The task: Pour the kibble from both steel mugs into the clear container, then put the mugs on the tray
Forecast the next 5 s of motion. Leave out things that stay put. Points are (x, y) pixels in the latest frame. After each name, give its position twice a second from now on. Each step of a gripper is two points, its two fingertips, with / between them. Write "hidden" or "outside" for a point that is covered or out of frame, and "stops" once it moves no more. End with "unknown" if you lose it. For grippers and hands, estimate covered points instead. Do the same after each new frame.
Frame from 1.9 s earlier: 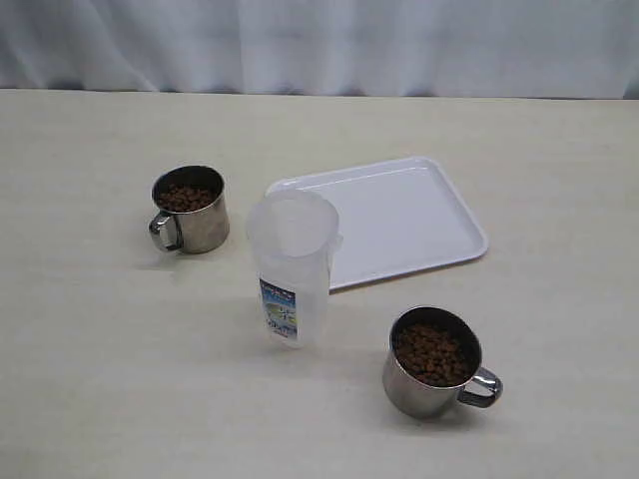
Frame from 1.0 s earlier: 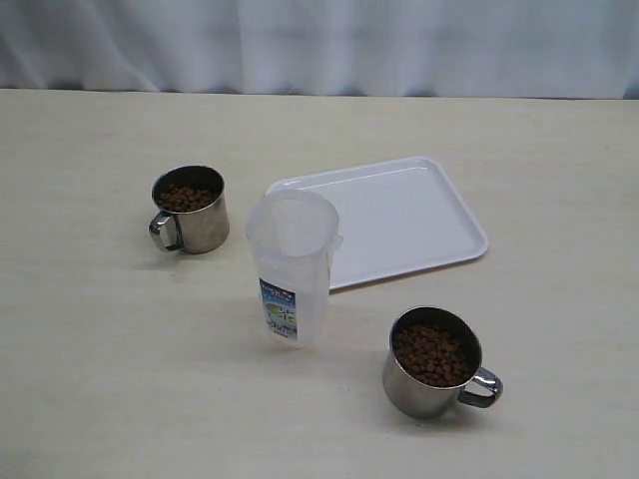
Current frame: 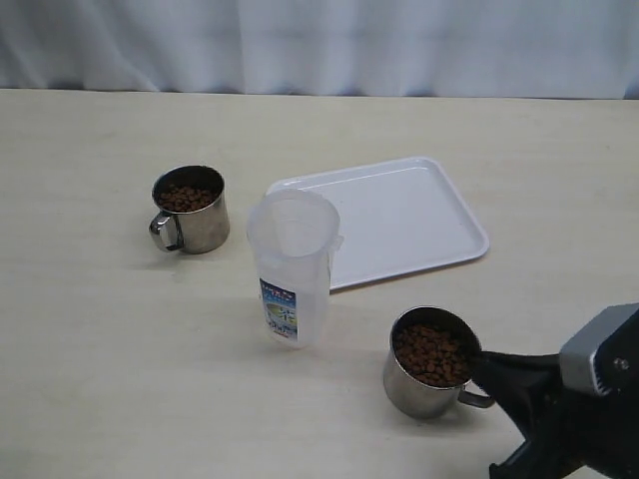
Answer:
steel mug with handle: (433, 362) (433, 362) (434, 363) (433, 363) (432, 363) (427, 360) (427, 338) (438, 305) (445, 251) (451, 214) (456, 201)
robot's right gripper: (471, 379)/(475, 376) (458, 428)/(462, 426) (443, 409)/(492, 382) (426, 419)/(479, 382) (397, 391)/(449, 354) (385, 385)/(436, 349) (390, 373)/(436, 344) (397, 326)/(446, 297) (402, 250)/(454, 213) (403, 251)/(456, 215) (400, 233)/(452, 203)

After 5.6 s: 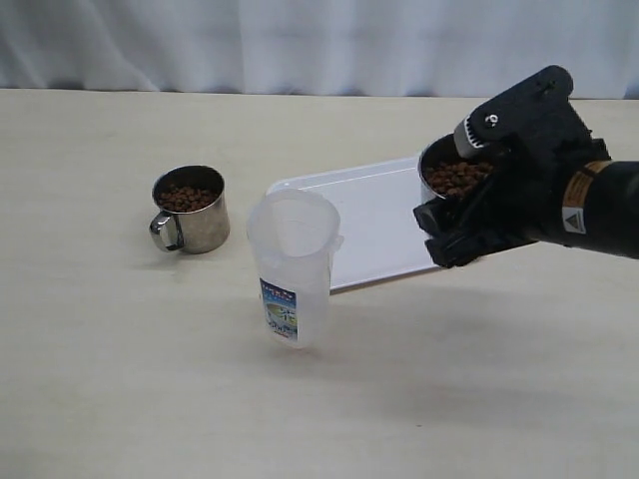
steel mug with handle: (463, 187) (440, 170) (417, 153) (396, 142) (383, 140) (377, 137) (370, 134) (363, 131) (359, 130) (351, 133) (348, 132)
robot's right gripper: (418, 216)/(468, 183) (417, 204)/(466, 167) (378, 200)/(423, 152) (366, 193)/(409, 144) (355, 193)/(395, 140) (351, 182)/(386, 124) (348, 190)/(378, 131) (341, 190)/(365, 126) (343, 185)/(361, 120) (334, 192)/(347, 125) (336, 190)/(344, 121)

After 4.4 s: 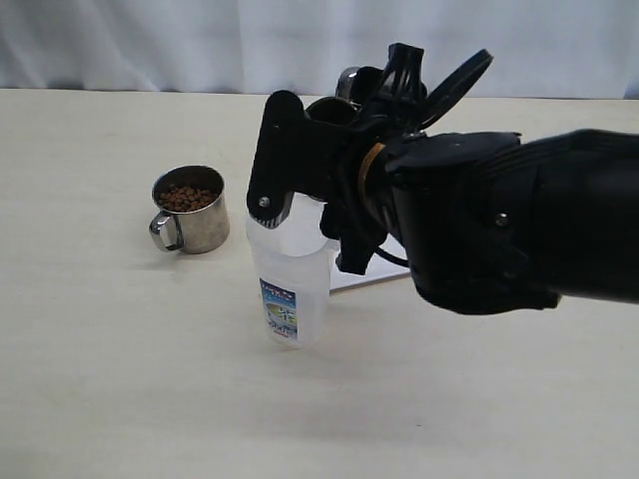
steel mug with handle: (351, 133) (349, 132) (344, 141) (337, 139) (344, 131) (337, 124) (332, 121) (328, 118) (325, 113) (324, 110) (323, 107)
robot's right gripper: (334, 192)/(348, 125) (336, 191)/(345, 123) (335, 194)/(337, 127) (332, 190)/(329, 122) (341, 180)/(338, 112) (331, 177)/(324, 108) (326, 167)/(314, 99) (327, 163)/(306, 96) (326, 158)/(302, 92) (324, 153)/(298, 88) (325, 151)/(295, 88)

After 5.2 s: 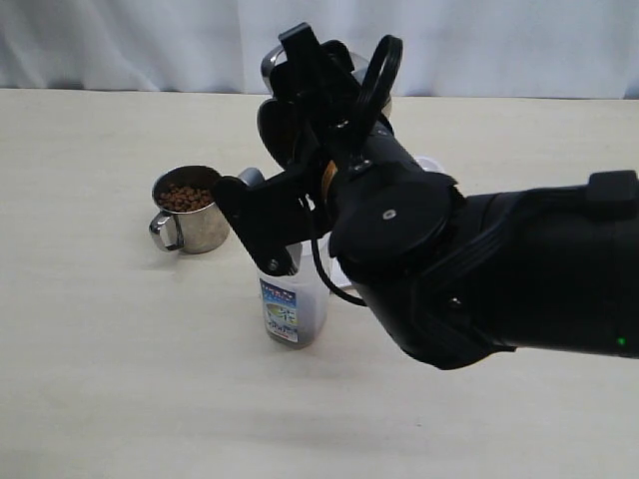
steel mug with handle: (323, 107) (322, 105) (321, 103) (320, 102) (320, 100) (321, 98) (322, 97) (319, 96) (316, 95) (316, 93) (312, 91)
robot's right gripper: (326, 151)/(294, 88) (328, 150)/(293, 89) (325, 143)/(288, 83) (327, 142)/(286, 84) (328, 138)/(282, 84) (330, 133)/(284, 80) (332, 132)/(286, 78) (335, 130)/(289, 76) (330, 132)/(283, 78) (328, 130)/(280, 76) (326, 129)/(274, 77)

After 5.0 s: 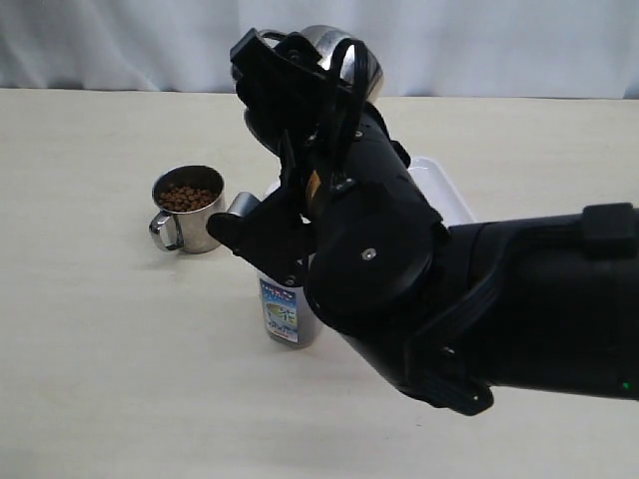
steel mug with handle: (312, 91) (321, 86) (316, 86) (307, 88) (311, 89) (348, 88) (385, 86) (450, 121) (505, 149) (493, 147) (493, 234)
robot's right gripper: (326, 129)/(274, 77) (336, 122)/(281, 72) (326, 126)/(268, 79) (326, 126)/(266, 80) (325, 125)/(261, 85) (327, 123)/(259, 89) (328, 119)/(323, 39) (436, 160)/(492, 124) (433, 130)/(494, 104) (443, 107)/(506, 81) (439, 255)/(490, 231)

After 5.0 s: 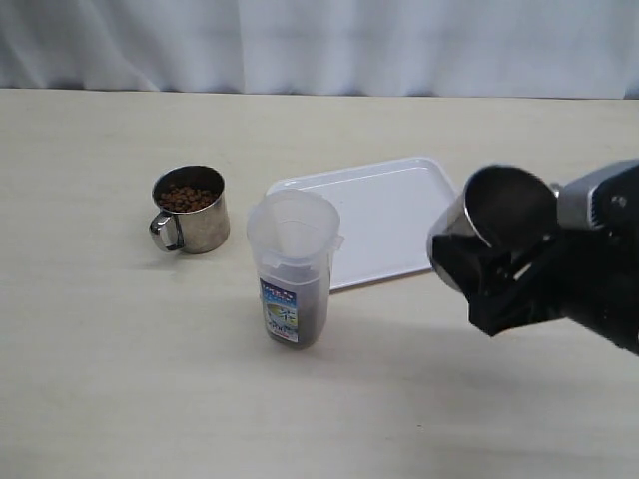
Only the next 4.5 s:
steel mug with handle: (493, 234) (466, 296) (456, 296) (457, 304) stops
robot's right gripper: (439, 255)/(490, 231) (428, 320)/(474, 299) (417, 314)/(463, 297) (414, 316)/(467, 298) (442, 286)/(500, 269) (544, 278)/(551, 275) outside outside outside outside

